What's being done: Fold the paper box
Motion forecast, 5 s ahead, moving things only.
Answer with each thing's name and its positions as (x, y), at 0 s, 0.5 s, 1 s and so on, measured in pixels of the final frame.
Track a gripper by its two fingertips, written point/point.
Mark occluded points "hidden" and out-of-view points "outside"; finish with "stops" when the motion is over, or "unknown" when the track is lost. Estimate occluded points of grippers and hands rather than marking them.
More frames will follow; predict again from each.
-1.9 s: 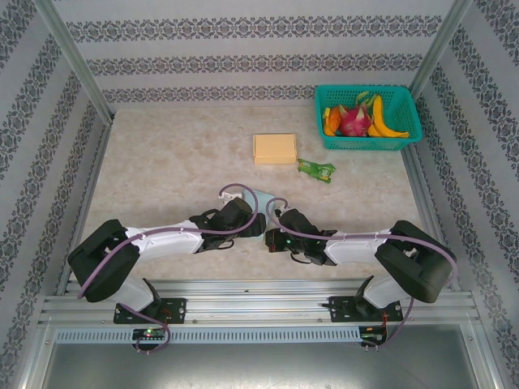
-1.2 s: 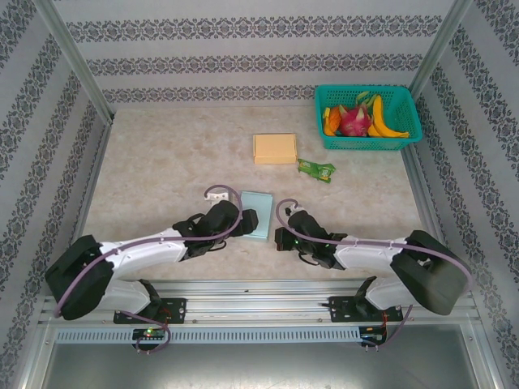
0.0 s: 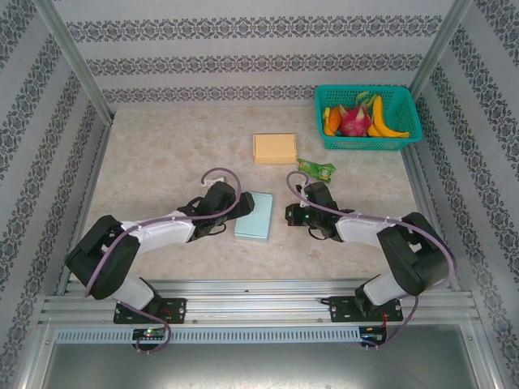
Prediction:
light blue paper box: (254, 216) (254, 216) (254, 216) (254, 216) (254, 216) (254, 216) (259, 216) (263, 215) stops
robot's left gripper: (224, 207)/(248, 200) (233, 205)/(257, 200) (237, 205)/(260, 200) (238, 205)/(262, 200) (241, 206)/(264, 201) (244, 205)/(268, 202) (247, 205)/(272, 203) (250, 194)/(276, 192) (239, 199)/(266, 197) (221, 208)/(248, 205) (218, 228)/(242, 224)
robot's right gripper: (287, 212)/(287, 212) (278, 207)/(278, 207) (276, 205)/(276, 205) (274, 206)/(274, 206) (274, 206)/(274, 206) (274, 206)/(274, 206) (277, 206)/(277, 206) (285, 202)/(285, 202) (294, 203)/(294, 203) (294, 202)/(297, 202) (289, 196)/(301, 197)

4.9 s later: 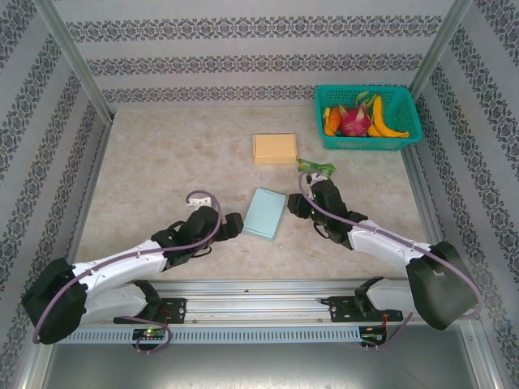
light blue paper box: (264, 214) (264, 214) (264, 214) (266, 213) (269, 210) (271, 207) (272, 207) (272, 207) (272, 207) (271, 205) (267, 203)
robot's left gripper: (213, 224)/(238, 219) (229, 237)/(254, 234) (241, 235)/(266, 229) (247, 231)/(271, 224) (249, 228)/(272, 221) (250, 221)/(273, 213) (228, 214)/(250, 204) (234, 223)/(254, 212) (248, 219)/(264, 210) (249, 216)/(262, 208) (243, 208)/(257, 202)
robot's right gripper: (291, 199)/(300, 199) (280, 191)/(305, 191) (271, 187)/(295, 185) (264, 191)/(287, 189) (263, 193)/(285, 192) (271, 195)/(294, 197) (295, 189)/(322, 191) (283, 187)/(302, 184) (283, 192)/(297, 190) (282, 194)/(291, 193) (280, 198)/(288, 197)

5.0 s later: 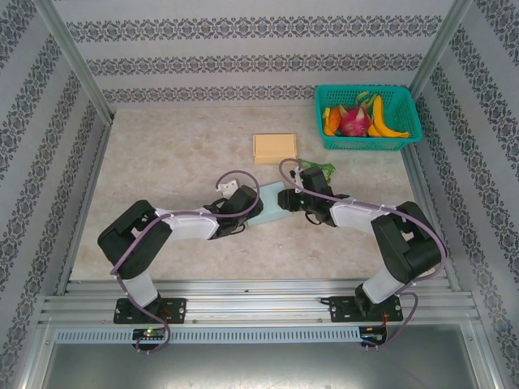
light blue paper box: (267, 203) (250, 190) (233, 178) (223, 160) (221, 156) (222, 153) (220, 154) (220, 156) stops
robot's left gripper: (242, 208)/(256, 202) (225, 193)/(239, 186) (209, 181)/(223, 174) (202, 160)/(216, 154) (200, 154)/(214, 149) (201, 151)/(214, 146) (198, 152)/(213, 145) (196, 154)/(212, 145) (188, 152)/(205, 142) (177, 171)/(198, 159) (153, 185)/(177, 171)
robot's right gripper: (279, 198)/(287, 198) (261, 185)/(270, 184) (245, 173)/(254, 172) (234, 155)/(244, 154) (231, 152)/(242, 152) (231, 150)/(243, 151) (230, 151)/(242, 152) (231, 152)/(244, 154) (232, 154)/(247, 154) (246, 167)/(274, 162) (287, 172)/(318, 169)

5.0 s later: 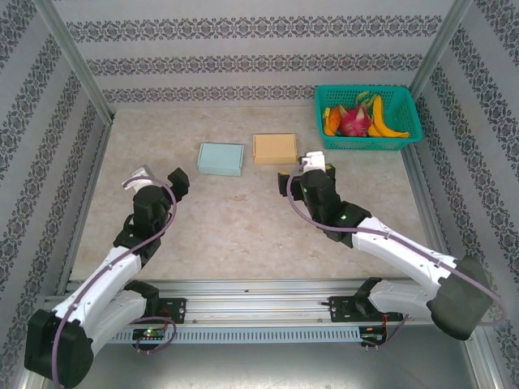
robot's left gripper: (153, 184)/(178, 171) (139, 190)/(163, 174) (133, 196)/(157, 178) (132, 198)/(156, 180) (132, 198)/(155, 180) (133, 204)/(157, 186) (125, 211)/(148, 190) (117, 211)/(144, 192) (140, 195)/(169, 191) (152, 181)/(180, 181) (151, 181)/(179, 181)
robot's right gripper: (286, 172)/(318, 169) (337, 184)/(368, 187) (343, 184)/(372, 189) (344, 174)/(373, 179) stops

